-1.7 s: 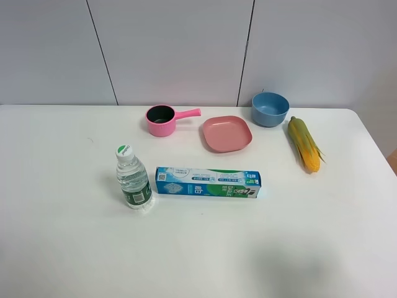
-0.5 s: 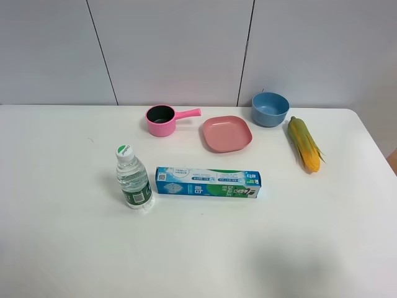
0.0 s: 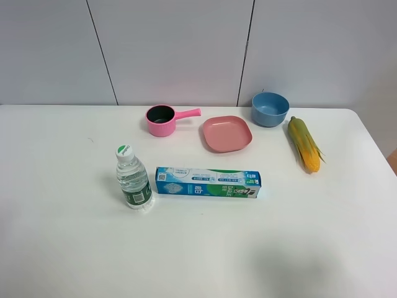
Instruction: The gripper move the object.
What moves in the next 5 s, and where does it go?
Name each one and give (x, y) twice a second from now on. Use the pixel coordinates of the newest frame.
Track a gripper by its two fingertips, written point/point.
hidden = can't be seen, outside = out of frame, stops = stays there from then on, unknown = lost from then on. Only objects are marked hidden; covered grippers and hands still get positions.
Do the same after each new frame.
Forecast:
black robot gripper: outside outside (90, 122)/(34, 93) (136, 143)/(89, 107) (143, 161)/(100, 129) (150, 176)/(111, 148) (153, 181)/(115, 155) (154, 180)/(118, 154) (156, 178)/(121, 153) (154, 177)/(126, 157) (150, 175)/(129, 161)

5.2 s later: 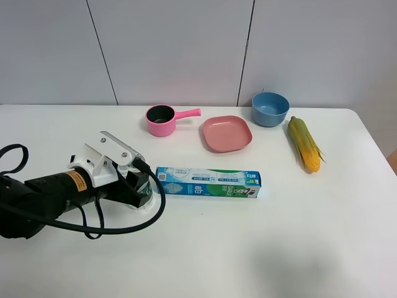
clear water bottle with green label: (135, 177) (139, 162) (143, 148) (159, 107) (182, 80) (202, 81) (220, 90) (234, 97) (231, 105) (229, 107) (228, 113)
black robot gripper: (149, 174)/(130, 161) (153, 157)/(133, 145) (157, 140)/(136, 128) (174, 100)/(152, 89) (198, 70)/(176, 60) (219, 72)/(198, 62) (238, 84)/(218, 75) (253, 93)/(234, 84) (249, 104)/(231, 94) (248, 107)/(229, 97) (251, 105)/(225, 91)

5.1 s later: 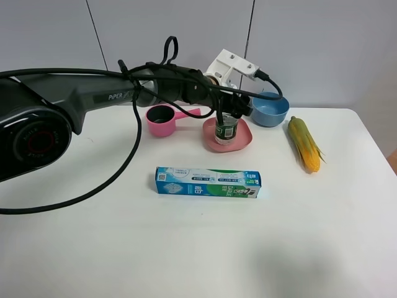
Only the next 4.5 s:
black robot gripper: (252, 104)/(223, 89) (253, 94)/(219, 78) (233, 30)/(202, 16) outside outside outside outside outside outside outside

